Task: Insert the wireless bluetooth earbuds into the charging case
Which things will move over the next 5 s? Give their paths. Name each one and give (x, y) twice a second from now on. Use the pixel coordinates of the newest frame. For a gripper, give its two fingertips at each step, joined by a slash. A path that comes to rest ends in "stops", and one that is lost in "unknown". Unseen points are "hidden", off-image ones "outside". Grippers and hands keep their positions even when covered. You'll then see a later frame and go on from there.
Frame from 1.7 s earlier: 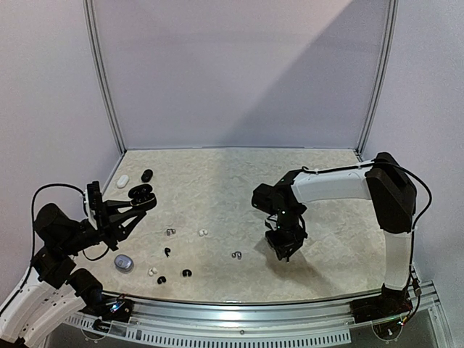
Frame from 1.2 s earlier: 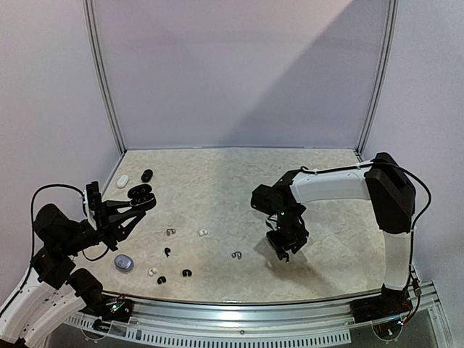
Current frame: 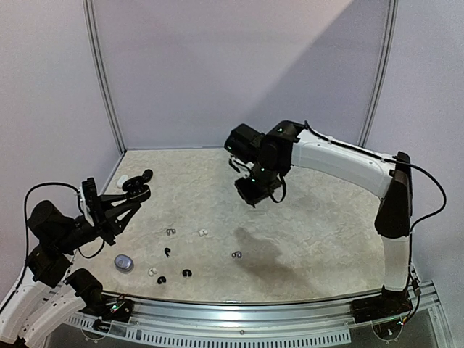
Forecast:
robot's left gripper: (135, 196)/(139, 202) (130, 187)/(135, 194) (128, 185)/(133, 192) (130, 188)/(135, 195) stops
robot's right gripper: (248, 203)/(252, 201) (159, 165)/(163, 160) (127, 163)/(130, 155) (128, 177)/(129, 170) (132, 176)/(134, 169) (135, 175)/(136, 167) (137, 178)/(139, 171) (137, 179)/(138, 173) (135, 183)/(136, 176) (137, 177)/(139, 170) (136, 179)/(137, 172)

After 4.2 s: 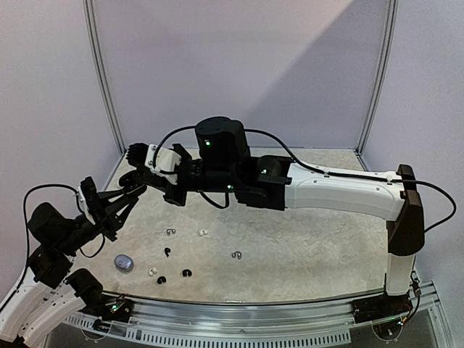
robot's right gripper: (137, 179)/(138, 172) (137, 178)/(138, 171) (135, 180)/(137, 173) (135, 179)/(137, 173) (136, 179)/(138, 172) (136, 180)/(138, 172) (135, 183)/(138, 174) (134, 182)/(137, 171) (133, 182)/(137, 168) (131, 180)/(136, 163) (127, 181)/(136, 156)

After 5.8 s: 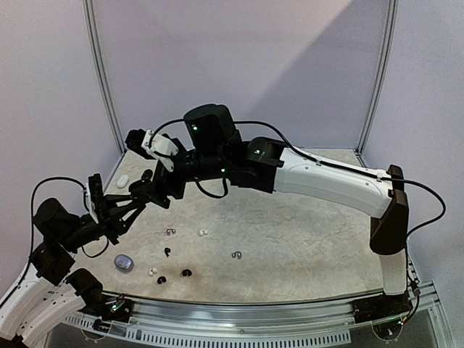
black rounded charging case: (142, 193) (144, 196) (144, 195) (137, 187) (116, 177) (111, 175) stops
robot's left gripper: (140, 197)/(143, 203) (143, 201)/(145, 207) (143, 202)/(146, 209) (137, 193)/(141, 198) (116, 184)/(120, 186) (110, 183)/(115, 185) stops
robot's right gripper: (133, 194)/(144, 157) (134, 186)/(147, 151) (135, 189)/(147, 155) (127, 174)/(141, 141) (146, 175)/(161, 160) (152, 243)/(164, 228) (158, 259)/(166, 246) (167, 257)/(172, 247) (170, 258)/(172, 253) (184, 259)/(186, 255) (216, 261)/(218, 257)

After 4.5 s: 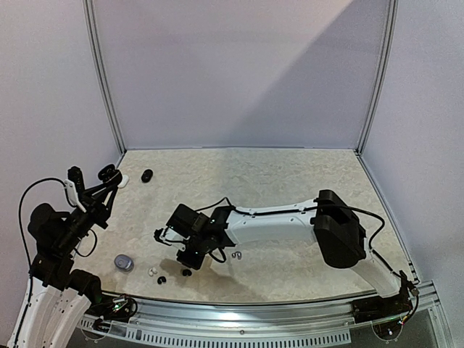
black rounded charging case: (110, 176) (112, 177) (112, 178) (113, 178) (113, 178) (113, 178) (113, 177) (115, 172) (120, 162) (117, 157) (115, 156)
black stem earbud: hidden hidden hidden (225, 266) (227, 265) (228, 264) (228, 263) (217, 254) hidden hidden hidden
robot's left gripper: (110, 184)/(115, 186) (111, 184)/(116, 186) (113, 185)/(117, 187) (113, 185)/(118, 187) (113, 185)/(118, 187) (113, 185)/(118, 187) (113, 185)/(118, 187) (112, 181)/(117, 184) (123, 168)/(128, 173) (120, 158)/(126, 164) (116, 156)/(122, 162)
robot's right gripper: (184, 259)/(186, 255) (216, 261)/(218, 257) (221, 267)/(228, 257) (219, 265)/(227, 255) (220, 264)/(226, 257) (223, 264)/(229, 257) (225, 263)/(228, 259) (188, 223)/(191, 220) (117, 123)/(121, 119) (108, 144)/(112, 139) (105, 150)/(110, 145)

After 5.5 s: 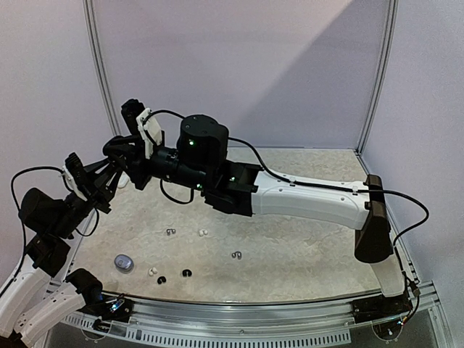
black rounded charging case: (115, 156) (115, 155) (116, 156) (117, 157) (118, 157) (118, 158) (119, 158) (120, 160) (123, 164) (136, 186) (149, 207)
robot's left gripper: (117, 157)/(123, 162) (116, 156)/(122, 162) (118, 159)/(123, 164) (118, 161)/(124, 166) (119, 162)/(124, 167) (120, 164)/(124, 168) (120, 165)/(125, 169) (120, 167)/(125, 170) (123, 171)/(128, 174) (141, 201)/(144, 210) (143, 204)/(146, 213)
robot's right gripper: (107, 149)/(111, 144) (108, 148)/(112, 143) (109, 151)/(114, 146) (110, 154)/(116, 148) (110, 156)/(117, 149) (110, 158)/(118, 150) (109, 162)/(119, 151) (106, 170)/(121, 153) (109, 173)/(125, 146) (140, 149)/(157, 132) (153, 202)/(163, 184)

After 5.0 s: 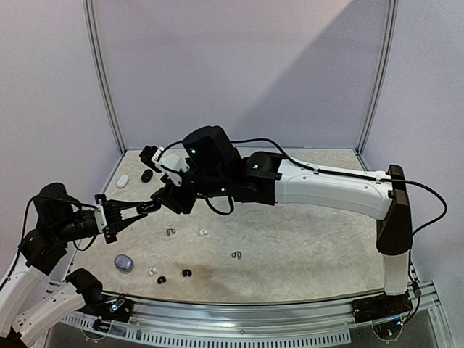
black rounded charging case: (149, 207) (150, 206) (149, 203) (188, 206) (250, 212) (285, 216) stops
robot's left gripper: (143, 204)/(146, 213) (148, 206)/(149, 214) (147, 204)/(148, 213) (141, 180)/(151, 210) (130, 185)/(149, 195) (126, 185)/(146, 191) (119, 175)/(142, 179) (127, 159)/(145, 174) (134, 170)/(151, 178) (141, 174)/(152, 178) (147, 178)/(154, 180)
robot's right gripper: (151, 200)/(160, 183) (163, 220)/(169, 188) (153, 212)/(153, 204) (175, 191)/(177, 185) (280, 211)/(284, 211) (285, 215)/(297, 217) (291, 195)/(313, 190) (288, 184)/(311, 176) (279, 183)/(303, 174) (268, 184)/(291, 172) (268, 185)/(291, 172)

